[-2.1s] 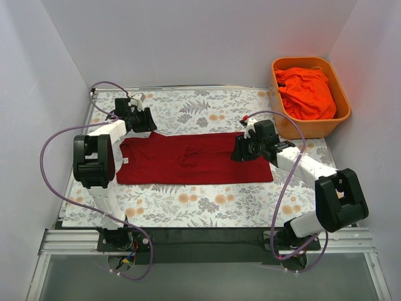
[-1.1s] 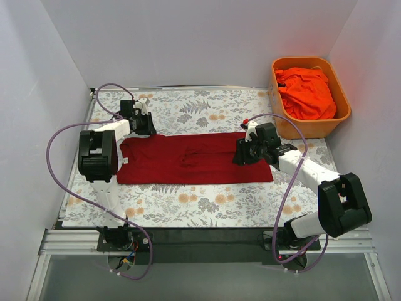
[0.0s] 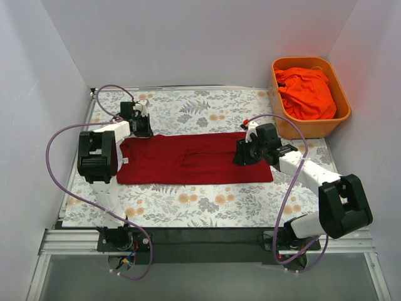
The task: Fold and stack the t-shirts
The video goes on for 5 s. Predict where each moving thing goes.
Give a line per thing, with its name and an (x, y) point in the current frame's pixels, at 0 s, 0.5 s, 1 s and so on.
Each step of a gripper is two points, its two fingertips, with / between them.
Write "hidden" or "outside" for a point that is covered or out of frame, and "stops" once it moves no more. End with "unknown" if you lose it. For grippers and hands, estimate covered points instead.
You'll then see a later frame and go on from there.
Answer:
dark red t-shirt: (194, 159) (195, 159) (195, 159) (195, 159) (195, 159) (195, 159) (192, 156) (189, 153) (185, 149) (185, 149) (178, 148)
robot's left gripper: (152, 134)/(154, 134) (152, 130)/(154, 130) (158, 152)/(160, 152) (159, 165)/(161, 164) (154, 160)/(163, 156) (144, 165)/(153, 156) (147, 142)/(156, 134) (147, 114)/(159, 107) (140, 116)/(153, 107) (156, 140)/(168, 133) (158, 126)/(171, 121)
robot's right gripper: (233, 161)/(240, 159) (233, 161)/(241, 159) (234, 164)/(241, 162) (234, 164)/(241, 162) (234, 165)/(241, 162) (240, 167)/(248, 165) (238, 177)/(246, 174) (197, 209)/(203, 203) (223, 179)/(231, 175) (230, 187)/(236, 184) (211, 203)/(216, 199)

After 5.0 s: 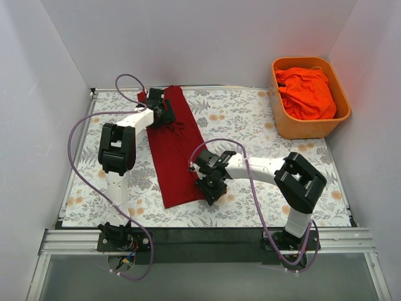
dark red t-shirt: (178, 148) (177, 148) (177, 148) (177, 148) (177, 148) (183, 154) (187, 157) (184, 146) (183, 143) stops
robot's left gripper: (157, 126)/(171, 120) (146, 140)/(166, 129) (151, 200)/(167, 190) (157, 207)/(169, 201) (164, 207)/(167, 206) (168, 209)/(170, 208) (168, 205)/(169, 204) (156, 157)/(158, 156) (156, 146)/(158, 145) (155, 152)/(156, 151) (149, 153)/(162, 144)
robot's right gripper: (210, 204)/(215, 199) (215, 180)/(226, 175) (222, 184)/(230, 182) (217, 184)/(225, 183) (215, 189)/(220, 188) (225, 196)/(226, 196) (227, 191)/(228, 190) (212, 147)/(213, 147) (209, 136)/(210, 136) (206, 136)/(207, 135) (203, 136)/(210, 134)

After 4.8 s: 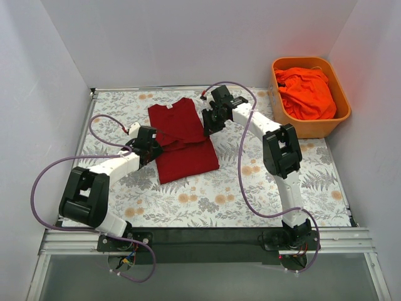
dark red t-shirt: (182, 142) (182, 142) (182, 142) (190, 152) (194, 157) stops
robot's left gripper: (153, 154)/(159, 149) (156, 147)/(170, 138) (162, 169)/(175, 161) (161, 190)/(171, 184) (172, 184)/(180, 178) (174, 197)/(179, 192) (170, 189)/(179, 182) (162, 196)/(174, 188) (165, 201)/(175, 196) (168, 199)/(173, 197) (171, 198)/(173, 197)
robot's right gripper: (204, 135)/(207, 134) (203, 137)/(210, 134) (206, 162)/(213, 160) (216, 179)/(221, 179) (201, 179)/(205, 178) (199, 191)/(202, 192) (210, 165)/(213, 166) (222, 162)/(230, 161) (232, 184)/(242, 182) (227, 190)/(236, 187) (224, 189)/(232, 186)

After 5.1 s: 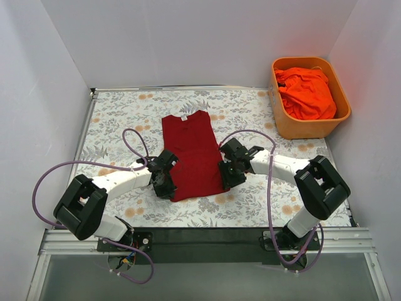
dark red t-shirt: (194, 157) (197, 161) (200, 174) (200, 179) (200, 173) (199, 170) (199, 168) (199, 165) (197, 163) (196, 160) (196, 159)
robot's left gripper: (171, 198)/(173, 197) (170, 198)/(173, 197) (172, 216)/(175, 216) (169, 204)/(171, 203) (170, 182)/(172, 181) (165, 170)/(167, 168) (166, 165)/(168, 164) (158, 162)/(173, 155) (169, 161)/(178, 158) (168, 149)/(177, 145) (172, 148)/(182, 142)
robot's right gripper: (223, 188)/(231, 186) (226, 188)/(227, 188) (239, 208)/(240, 207) (238, 186)/(239, 186) (231, 162)/(232, 162) (225, 155)/(226, 154) (222, 149)/(223, 148) (219, 145)/(226, 142) (209, 150)/(214, 148) (207, 144)/(210, 144) (206, 145)/(210, 145)

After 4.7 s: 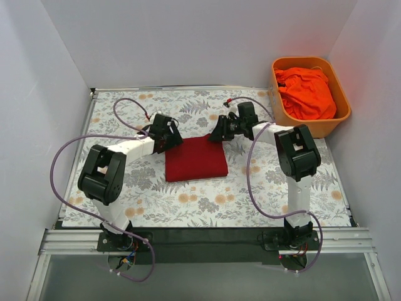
dark red t-shirt: (195, 159) (196, 159) (197, 159) (196, 159) (196, 159) (196, 159) (196, 159) (196, 159) (196, 159) (199, 160) (228, 162)
robot's left gripper: (167, 147)/(180, 141) (179, 166)/(186, 161) (178, 176)/(181, 173) (175, 176)/(179, 173) (170, 177)/(174, 174) (165, 177)/(173, 170) (157, 167)/(171, 159) (163, 164)/(174, 159) (166, 163)/(175, 159) (170, 166)/(178, 162) (154, 149)/(169, 140)
robot's right gripper: (207, 139)/(211, 139) (196, 160)/(200, 159) (202, 169)/(205, 170) (216, 168)/(218, 170) (213, 135)/(216, 136) (216, 138)/(220, 139) (231, 142)/(243, 142) (234, 158)/(246, 157) (218, 161)/(228, 161) (219, 160)/(223, 159) (251, 163)/(252, 163)

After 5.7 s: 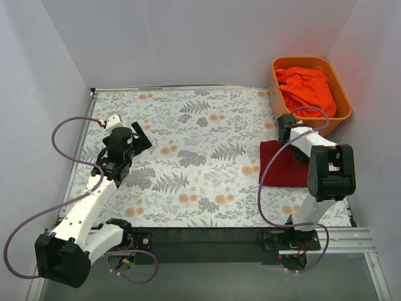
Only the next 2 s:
dark red t-shirt: (290, 165) (298, 167) (305, 168) stops
robot's left gripper: (128, 146)/(145, 137) (126, 146)/(144, 136) (126, 146)/(144, 137) (123, 142)/(144, 131) (75, 145)/(96, 130)
robot's right gripper: (317, 162)/(318, 161) (331, 165)/(338, 163) (336, 153)/(354, 157) (332, 121)/(361, 136) (338, 136)/(374, 147)

